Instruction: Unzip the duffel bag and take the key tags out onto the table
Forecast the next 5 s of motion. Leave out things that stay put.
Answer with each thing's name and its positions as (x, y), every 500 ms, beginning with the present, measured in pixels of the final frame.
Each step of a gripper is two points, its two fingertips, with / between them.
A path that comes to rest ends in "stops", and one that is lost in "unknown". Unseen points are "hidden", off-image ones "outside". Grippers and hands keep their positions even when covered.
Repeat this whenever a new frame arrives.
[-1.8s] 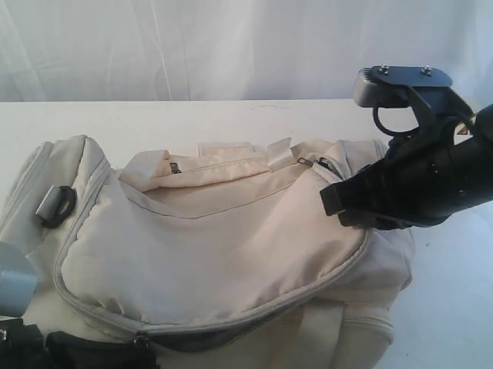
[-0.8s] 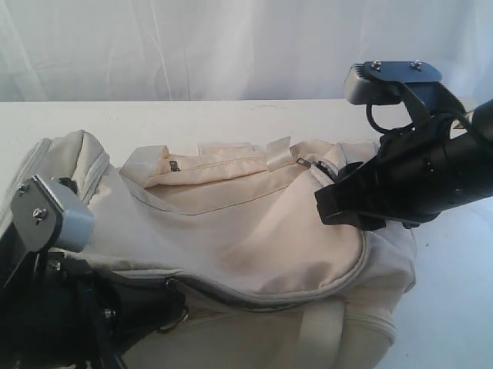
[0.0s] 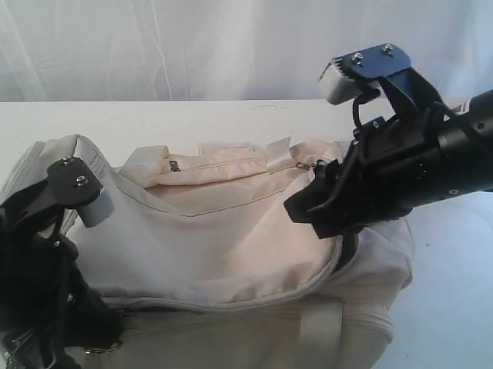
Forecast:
robot's left gripper: (116, 327)/(120, 332) (89, 328)/(92, 333) (79, 308)/(82, 314) (68, 312)/(72, 318) (28, 256)/(33, 260) (49, 212)/(54, 215) (31, 247)/(34, 252) (13, 244)/(17, 249) (15, 257)/(19, 262) (28, 253)/(32, 257) (44, 222)/(48, 226)
robot's right gripper: (284, 213)/(310, 194) (220, 281)/(239, 219) (138, 342)/(152, 260) (146, 301)/(148, 295) (198, 303)/(199, 299) (196, 296)/(197, 292) (189, 321)/(208, 257) (77, 318)/(106, 245) (72, 315)/(82, 288) (84, 316)/(85, 312) (84, 306)/(86, 303)

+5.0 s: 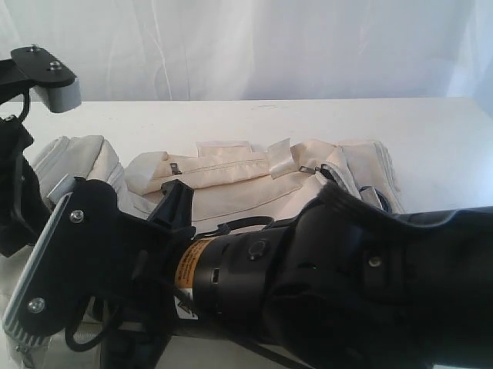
robot's left gripper: (44, 222)/(48, 226) (49, 226)/(53, 230) (27, 203)/(61, 233) (15, 230)/(47, 264) (63, 201)/(71, 235) (63, 224)/(58, 271) (69, 213)/(73, 220) (66, 256)/(104, 277) (77, 249)/(107, 262) (91, 236)/(95, 238) (100, 185)/(104, 186)
robot's right gripper: (84, 306)/(86, 303) (90, 309)/(91, 305) (105, 335)/(106, 332) (106, 334)/(107, 331) (107, 335)/(108, 331) (107, 335)/(108, 331) (109, 336)/(110, 333) (109, 337)/(110, 333) (109, 337)/(111, 333) (110, 337)/(111, 334) (103, 331)/(105, 328)

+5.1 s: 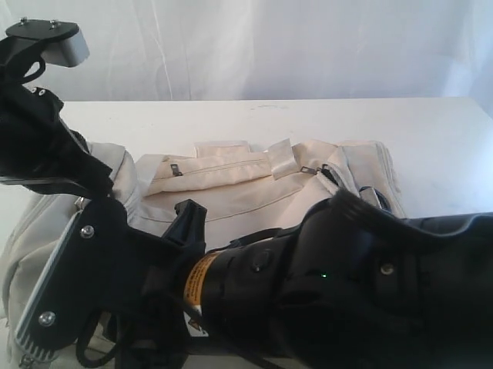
robot's left gripper: (102, 182)/(107, 183) (97, 174)/(102, 174) (33, 175)/(39, 175) outside/(3, 178) (68, 168)/(73, 168) (98, 167)/(102, 166) (109, 155)/(114, 155) (87, 156)/(92, 155) (14, 179)/(19, 180) (59, 213)/(62, 215) (72, 189)/(75, 192)
robot's right gripper: (103, 329)/(105, 326) (106, 321)/(107, 318) (103, 336)/(112, 314) (38, 304)/(71, 245) (50, 291)/(53, 286) (60, 290)/(63, 285) (71, 283)/(73, 279) (71, 282)/(73, 277) (78, 282)/(81, 277) (96, 299)/(98, 295) (95, 338)/(131, 284)

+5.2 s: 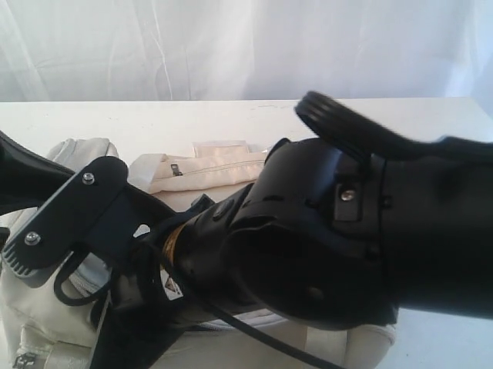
robot's left gripper: (73, 181)/(76, 184) (92, 162)/(96, 164) (110, 173)/(114, 175) (2, 178)/(49, 213) (11, 299)/outside (42, 262)/(51, 330) (47, 281)/(53, 336) (42, 299)/(43, 308) (33, 301)/(34, 310) (32, 287)/(37, 317) (25, 291)/(30, 325)
robot's right gripper: (99, 331)/(124, 293) (102, 321)/(104, 318) (108, 323)/(110, 320) (104, 344)/(116, 324) (94, 342)/(122, 299) (99, 339)/(125, 295) (99, 339)/(125, 295) (94, 335)/(121, 291) (70, 343)/(110, 279) (75, 344)/(106, 294) (75, 344)/(106, 294)

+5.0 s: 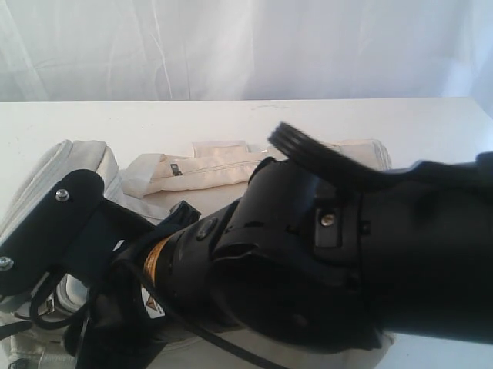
robot's left gripper: (25, 291)/(30, 325) (29, 303)/(30, 310) (30, 265)/(32, 271) (68, 212)/(70, 216) (119, 129)/(121, 132) (119, 114)/(120, 117) (70, 124)/(76, 133) (25, 269)/(47, 304) (42, 285)/(68, 314) (42, 289)/(69, 318) (42, 289)/(69, 318)
robot's right gripper: (75, 344)/(106, 294) (76, 344)/(106, 295) (89, 328)/(98, 312) (96, 328)/(99, 324) (106, 334)/(108, 331) (103, 348)/(105, 344) (109, 319)/(146, 261) (125, 340)/(156, 281) (132, 329)/(142, 310) (146, 220)/(148, 217) (185, 119)/(186, 117)

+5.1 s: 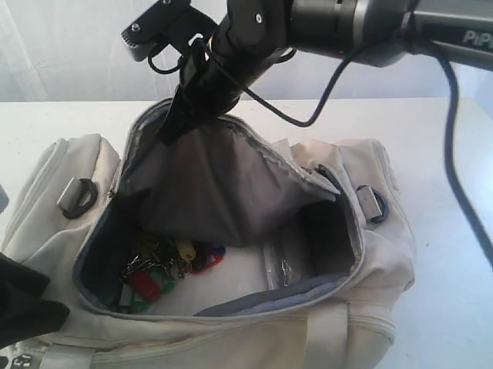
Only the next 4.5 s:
cream duffel bag: (208, 249) (209, 247) (210, 244) (210, 239) (209, 240) (209, 241) (209, 241) (210, 239) (210, 245) (210, 244)
robot's left gripper: (42, 287)/(69, 316) (42, 292)/(68, 321) (42, 294)/(68, 324) (45, 293)/(71, 322) (146, 153)/(170, 163) (176, 97)/(203, 102) (172, 96)/(200, 101) (160, 93)/(188, 99) (132, 112)/(163, 121) (111, 95)/(144, 104)
robot's right gripper: (188, 116)/(190, 114) (193, 88)/(194, 87) (188, 104)/(213, 82) (197, 69)/(224, 46) (190, 76)/(217, 57) (200, 75)/(232, 51) (185, 165)/(185, 164) (246, 140)/(246, 140) (271, 120)/(271, 120) (262, 57)/(283, 40)

